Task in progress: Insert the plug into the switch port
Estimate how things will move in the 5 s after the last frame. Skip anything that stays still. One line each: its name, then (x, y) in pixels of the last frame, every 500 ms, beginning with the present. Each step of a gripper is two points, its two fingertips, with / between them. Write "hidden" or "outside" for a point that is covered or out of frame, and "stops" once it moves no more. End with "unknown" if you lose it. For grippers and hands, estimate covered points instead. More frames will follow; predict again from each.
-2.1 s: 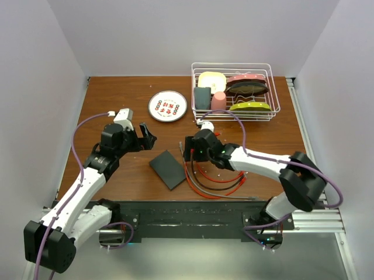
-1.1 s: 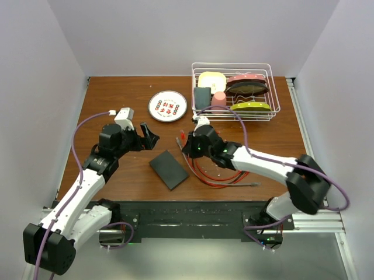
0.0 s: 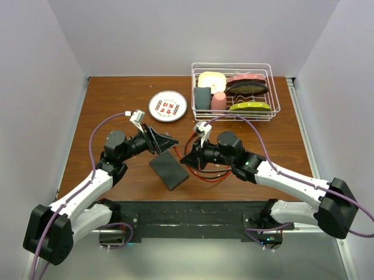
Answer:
black network switch: (169, 170) (169, 170) (169, 170) (169, 170) (169, 170) (169, 170) (169, 170) (169, 170) (166, 169) (160, 167) (160, 166)
red ethernet cable: (203, 170) (203, 171) (203, 173) (203, 175) (203, 175) (205, 175) (213, 173) (216, 176) (212, 178) (207, 182) (206, 183)
gray ethernet cable: (205, 164) (205, 165) (205, 166) (205, 167) (205, 167) (205, 167) (210, 169) (212, 172) stops
robot's left gripper: (172, 138)/(177, 141) (179, 139)/(180, 139) (178, 145)/(178, 146) (178, 147)/(178, 148) (178, 146)/(178, 147) (167, 134)/(176, 140) (150, 148)/(165, 144) (150, 169)/(165, 163) (153, 159)/(167, 153) (154, 145)/(168, 141) (145, 144)/(160, 140)
robot's right gripper: (181, 161)/(181, 161) (181, 164)/(182, 162) (179, 162)/(183, 154) (174, 159)/(175, 156) (174, 157)/(174, 157) (179, 156)/(179, 156) (188, 160)/(188, 160) (189, 169)/(190, 169) (182, 176)/(182, 176) (174, 182)/(174, 182) (177, 179)/(177, 179)

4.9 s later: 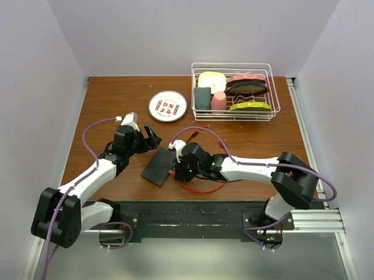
robot's left gripper: (145, 143)/(160, 139) (147, 151)/(160, 148) (148, 158)/(160, 156) (148, 159)/(160, 157) (149, 159)/(161, 157) (150, 160)/(161, 158) (151, 160)/(160, 159) (151, 160)/(159, 159) (152, 161)/(157, 160) stops
robot's right gripper: (176, 178)/(176, 178) (179, 185)/(179, 185) (175, 184)/(175, 184) (175, 184)/(175, 184) (172, 183)/(173, 183) (172, 183)/(172, 183) (171, 184)/(171, 183) stops

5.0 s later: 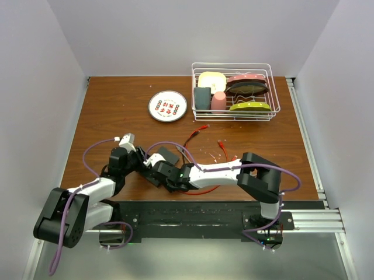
robot's left gripper: (151, 160)/(156, 159) (150, 160)/(154, 159) (151, 160)/(155, 159) (151, 161)/(155, 159) (149, 163)/(158, 160) (143, 165)/(155, 159) (139, 157)/(152, 153) stops
robot's right gripper: (169, 182)/(169, 182) (167, 181)/(167, 181) (168, 181)/(168, 181) (169, 181)/(170, 181) (170, 182)/(170, 181) (159, 177)/(170, 169) (165, 155)/(183, 146) (174, 151)/(184, 146) (180, 152)/(181, 152) (180, 153)/(182, 152) (183, 154)/(183, 154)

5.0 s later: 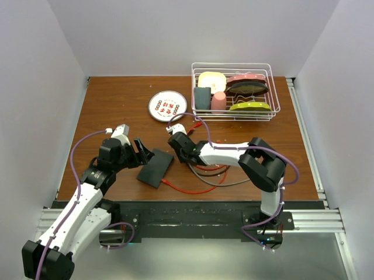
robot's left gripper: (141, 156)/(153, 154) (144, 155)/(156, 153) (154, 149)/(163, 148) (164, 149)/(170, 150) (168, 151)/(172, 153) (169, 152)/(172, 153) (171, 153)/(171, 153) (170, 152)/(173, 153) (170, 151)/(171, 151) (167, 152)/(167, 152) (167, 153)/(167, 153)
robot's right gripper: (184, 154)/(184, 154) (183, 146)/(183, 146) (177, 165)/(177, 165) (174, 168)/(174, 168) (175, 165)/(175, 165) (176, 162)/(176, 162) (176, 162)/(176, 162) (175, 164)/(175, 164) (173, 167)/(179, 160) (170, 163)/(179, 154) (169, 164)/(176, 158)

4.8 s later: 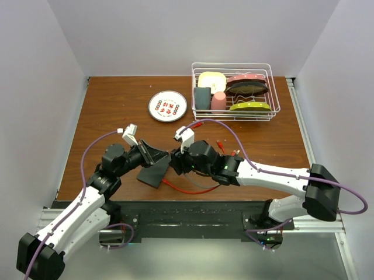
gray ethernet cable: (206, 179) (206, 179) (205, 182) (205, 183) (207, 185) (210, 186) stops
robot's left gripper: (167, 153)/(167, 153) (167, 153)/(167, 153) (166, 154)/(167, 153) (157, 150)/(169, 148) (155, 150)/(169, 148) (144, 151)/(159, 147) (144, 158)/(158, 155) (146, 162)/(158, 159) stops
robot's right gripper: (170, 163)/(177, 157) (169, 161)/(173, 158) (170, 161)/(170, 161) (173, 161)/(173, 161) (177, 168)/(177, 168) (178, 176)/(178, 176) (178, 180)/(178, 180) (176, 181)/(176, 181) stops

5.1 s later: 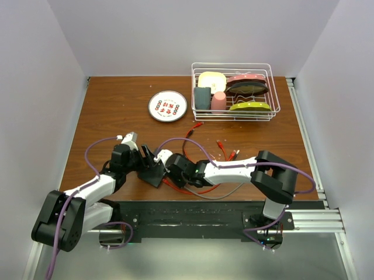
robot's right gripper: (174, 180)/(174, 180) (173, 181)/(173, 181) (173, 180)/(173, 180) (172, 178)/(172, 178) (171, 178)/(171, 178) (171, 178)/(171, 178) (171, 177)/(171, 177) (170, 176)/(170, 176) (170, 176)/(170, 176) (171, 174)/(171, 174) (172, 172)/(172, 172)

